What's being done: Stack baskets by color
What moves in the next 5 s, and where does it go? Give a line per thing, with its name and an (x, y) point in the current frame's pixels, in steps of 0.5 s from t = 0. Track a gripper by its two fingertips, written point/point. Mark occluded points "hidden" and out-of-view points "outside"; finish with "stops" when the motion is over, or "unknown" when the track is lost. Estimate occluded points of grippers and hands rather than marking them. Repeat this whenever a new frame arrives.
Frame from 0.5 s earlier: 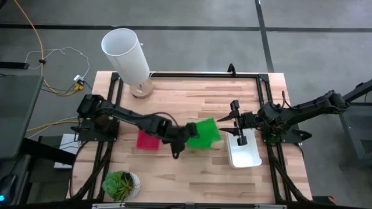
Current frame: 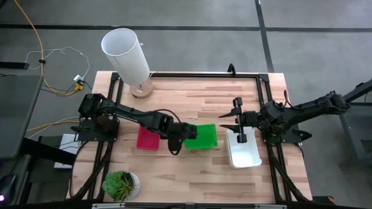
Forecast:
green plastic basket: (201, 136) (199, 139) (198, 142) stops
robot's left gripper: (187, 135)/(187, 135) (183, 140)/(183, 140) (184, 141)/(184, 141) (187, 143)/(182, 144) (184, 143)/(182, 145) (192, 146)/(192, 146) (186, 145)/(186, 145) (185, 145)/(185, 145) (171, 123)/(171, 124) (159, 117)/(159, 117) (151, 121)/(151, 121)
robot's right gripper: (220, 125)/(219, 118) (218, 121)/(218, 115) (218, 120)/(217, 113) (218, 120)/(217, 113) (217, 120)/(217, 114) (217, 121)/(217, 114) (217, 122)/(216, 115) (217, 122)/(216, 116) (216, 117)/(216, 112) stops

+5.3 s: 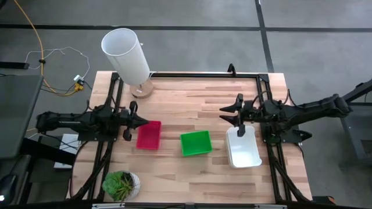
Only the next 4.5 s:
robot's right gripper: (219, 116)/(219, 110) (226, 118)/(226, 113) (234, 116)/(234, 116) (232, 120)/(232, 120) (230, 124)/(230, 124) stops

